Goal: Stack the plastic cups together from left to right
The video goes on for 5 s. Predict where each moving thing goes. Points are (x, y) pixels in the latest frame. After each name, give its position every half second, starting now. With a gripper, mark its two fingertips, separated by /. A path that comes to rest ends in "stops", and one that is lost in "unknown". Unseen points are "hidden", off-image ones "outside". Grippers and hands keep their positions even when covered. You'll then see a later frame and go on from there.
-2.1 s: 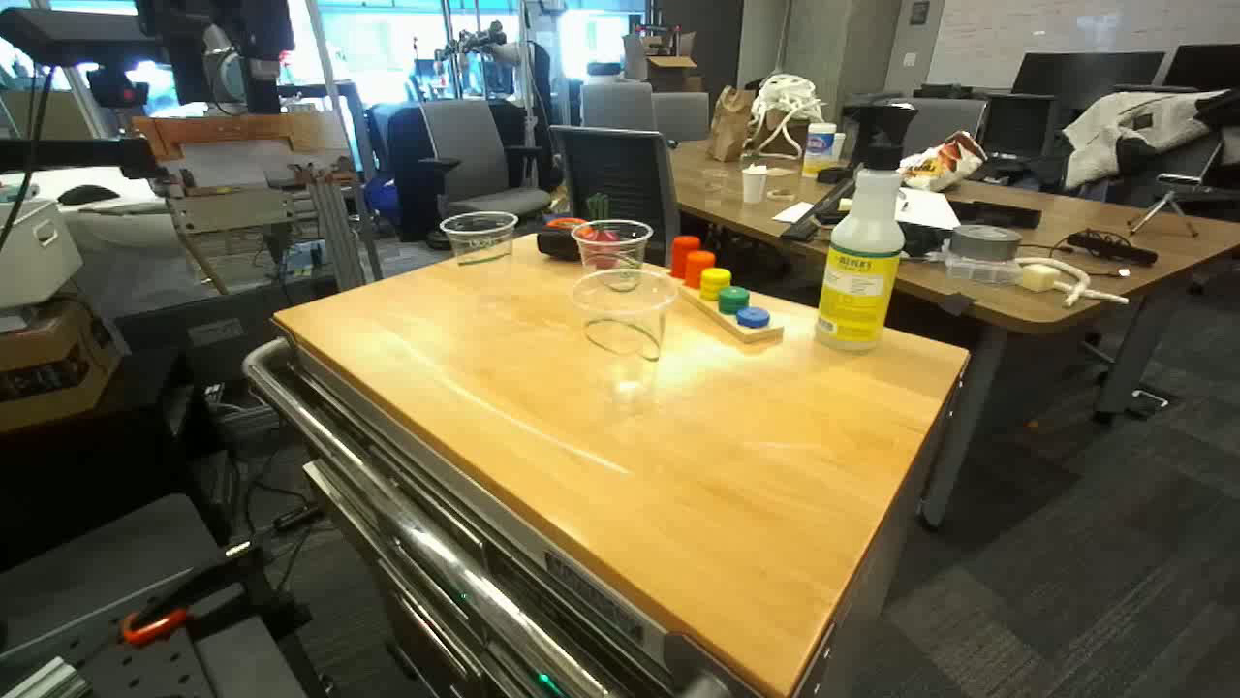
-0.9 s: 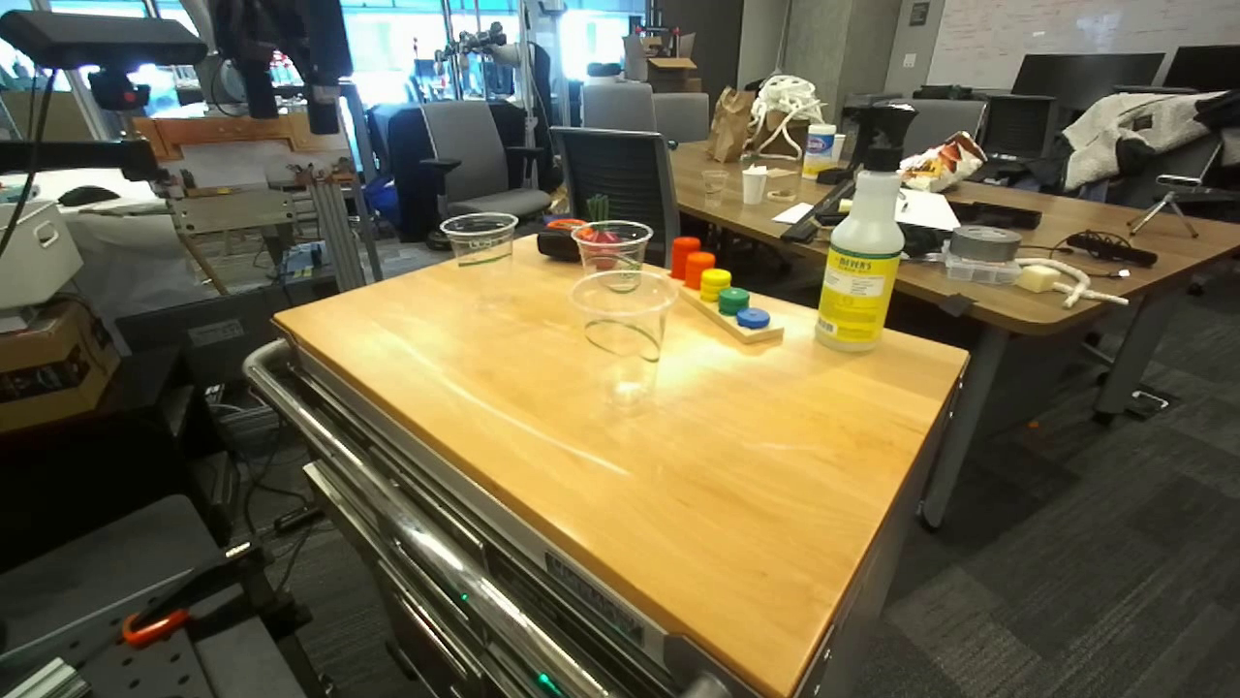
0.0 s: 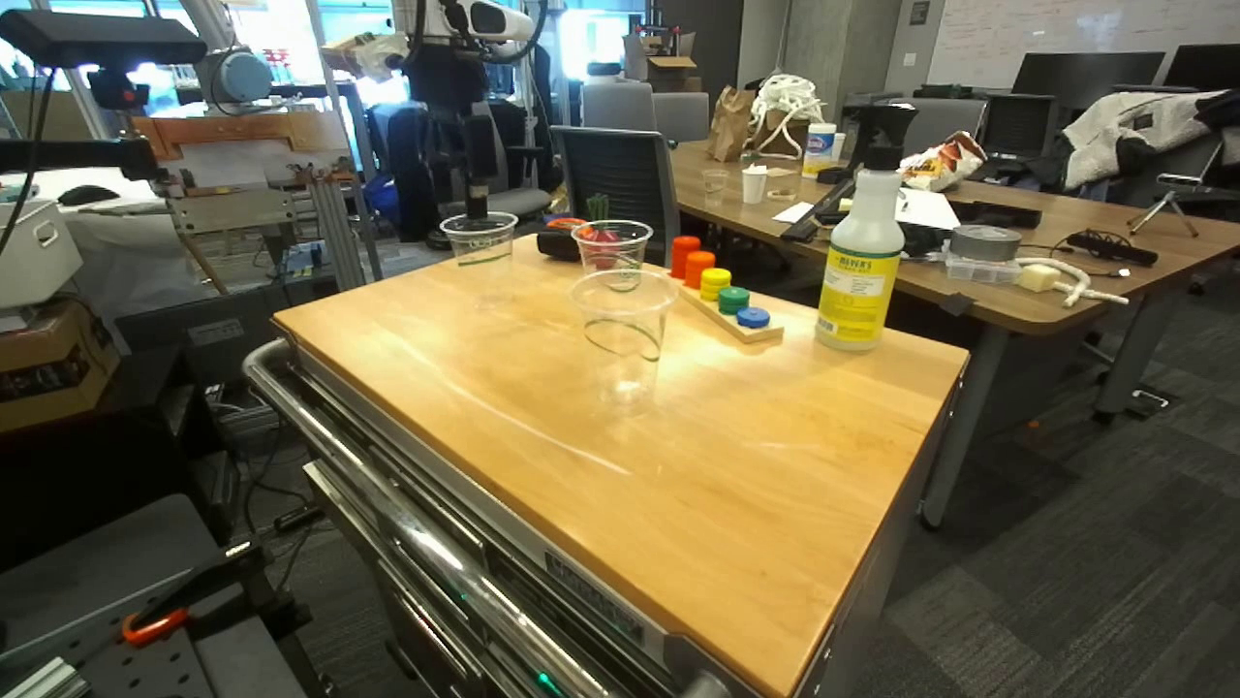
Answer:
clear plastic cup: (480, 260) (480, 260) (479, 260) (493, 208) (508, 157) (557, 100) (604, 147) (601, 187) (601, 238) (603, 262) (604, 262)
gripper: (476, 219)/(446, 204) (506, 247)/(482, 234) (496, 246)/(489, 240) (489, 237)/(487, 236) (513, 141)/(512, 139) (559, 69)/(558, 68) (604, 124)/(603, 122) (602, 172)/(602, 170) (589, 210)/(588, 199) (592, 217)/(587, 188) (586, 248)/(579, 215)

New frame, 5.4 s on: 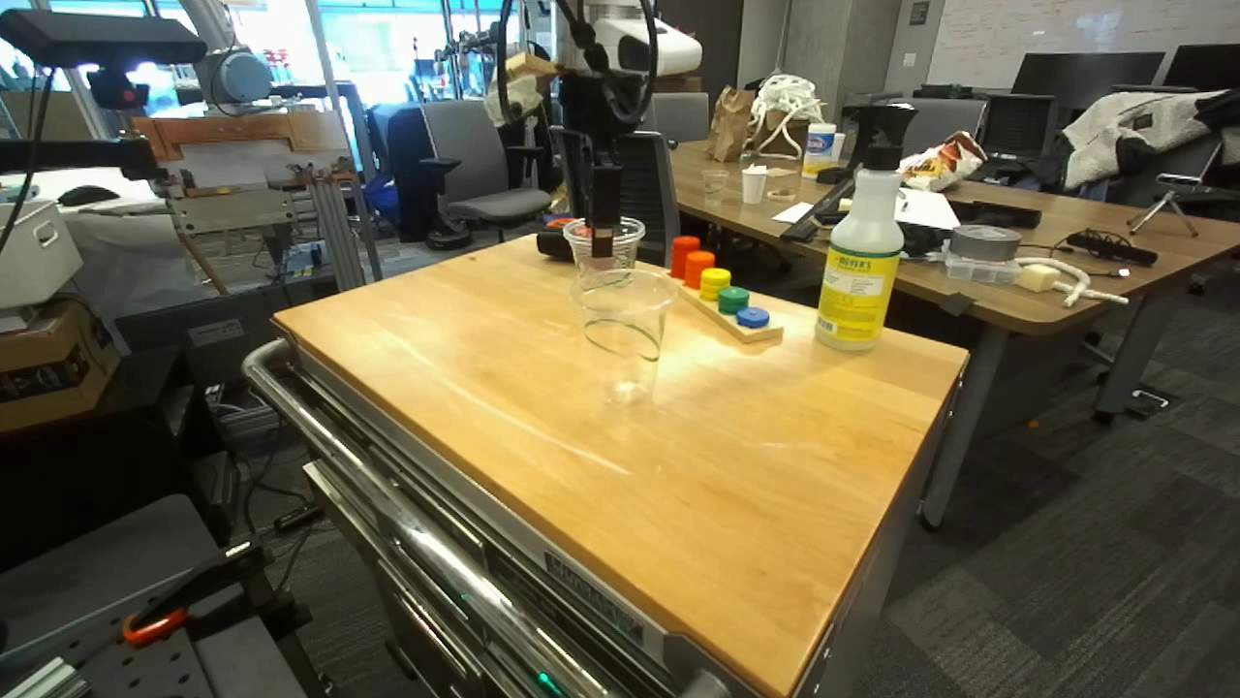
clear plastic cup: (604, 262) (607, 261) (605, 249) (576, 170) (548, 91) (553, 145) (594, 169) (620, 209) (623, 270) (626, 328) (630, 328)
clear plastic cup: (604, 268) (607, 267) (605, 255) (577, 178) (550, 101) (555, 155) (596, 179) (621, 218) (624, 278) (626, 334) (629, 334)
gripper: (601, 257)/(594, 228) (620, 259)/(617, 249) (610, 247)/(609, 244) (601, 157)/(601, 154) (539, 76)/(540, 72) (505, 103)/(509, 99) (568, 139)/(571, 134) (609, 191)/(612, 186) (598, 232)/(601, 226) (579, 267)/(596, 235) (490, 234)/(518, 186)

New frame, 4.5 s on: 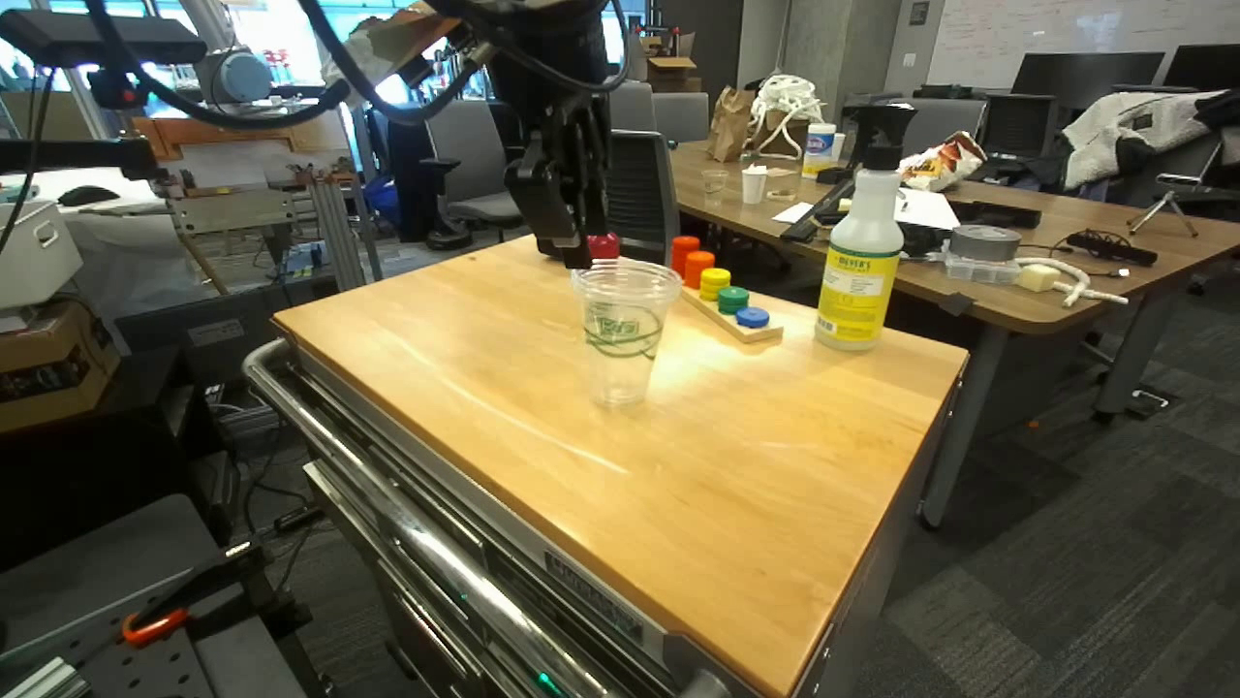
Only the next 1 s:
gripper: (580, 266)/(596, 236) (500, 243)/(528, 193) (338, 49)/(352, 34)

